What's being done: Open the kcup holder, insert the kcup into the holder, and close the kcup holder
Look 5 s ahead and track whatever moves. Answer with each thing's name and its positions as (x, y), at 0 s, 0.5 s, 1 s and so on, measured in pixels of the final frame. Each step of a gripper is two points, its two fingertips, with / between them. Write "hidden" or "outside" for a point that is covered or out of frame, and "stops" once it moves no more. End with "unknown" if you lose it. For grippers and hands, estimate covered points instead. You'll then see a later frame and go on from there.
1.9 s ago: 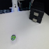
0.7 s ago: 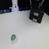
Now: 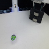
black k-cup holder drawer with silver handle: (37, 13) (37, 13) (37, 13) (37, 13) (37, 13) (37, 13) (37, 14) (36, 15) (36, 16) (35, 18) (35, 18)
robot gripper: (34, 9)/(41, 11) (34, 11)/(40, 13) (34, 12)/(40, 15) (34, 14)/(39, 16) (34, 15)/(38, 17) (34, 15)/(38, 17) (33, 16)/(38, 18) (32, 18)/(38, 20) (32, 21)/(37, 23) (31, 23)/(37, 26) (30, 24)/(37, 27)

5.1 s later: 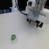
robot gripper: (30, 24)/(37, 27) (26, 25)/(34, 30) (21, 26)/(28, 34) (16, 27)/(19, 37) (11, 31)/(12, 42) (11, 35)/(11, 45) (11, 36)/(12, 45) (12, 35)/(12, 45) (12, 36)/(13, 45) (13, 36)/(14, 45) (13, 37)/(13, 43)

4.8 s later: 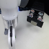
white k-cup with green lid: (14, 39) (14, 39) (15, 35) (17, 30) (22, 23) (28, 17) (33, 11) (37, 8) (39, 8) (39, 9) (38, 10)
robot gripper: (13, 37)/(14, 43) (13, 38)/(13, 42) (15, 33)/(15, 37) (16, 28)/(17, 32) (21, 21)/(23, 26) (26, 15)/(29, 19) (30, 9)/(34, 12) (34, 8)/(39, 10) (36, 7)/(40, 9) (36, 8)/(41, 10) (35, 9)/(40, 11)

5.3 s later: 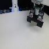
white k-cup with green lid: (37, 11) (37, 13) (37, 12) (37, 12) (37, 12) (36, 13) (36, 14) (36, 15) (36, 16) stops
robot gripper: (35, 11)/(39, 12) (35, 12)/(39, 14) (35, 11)/(39, 13) (35, 11)/(39, 13) (34, 11)/(39, 13) (34, 12)/(38, 14) (34, 13)/(38, 15) (34, 14)/(38, 16) (33, 14)/(39, 16) (33, 13)/(41, 15) (32, 12)/(41, 14)

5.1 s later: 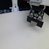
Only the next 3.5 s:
black k-cup holder drawer with silver handle: (35, 18) (35, 18) (35, 18) (35, 18) (36, 18) (36, 17) (36, 16) (37, 14)
robot gripper: (32, 12)/(41, 14) (30, 16)/(39, 18) (30, 22)/(39, 26) (30, 25)/(39, 28) (31, 25)/(39, 26) (33, 24)/(40, 24) (34, 22)/(40, 22) (35, 19)/(40, 18)

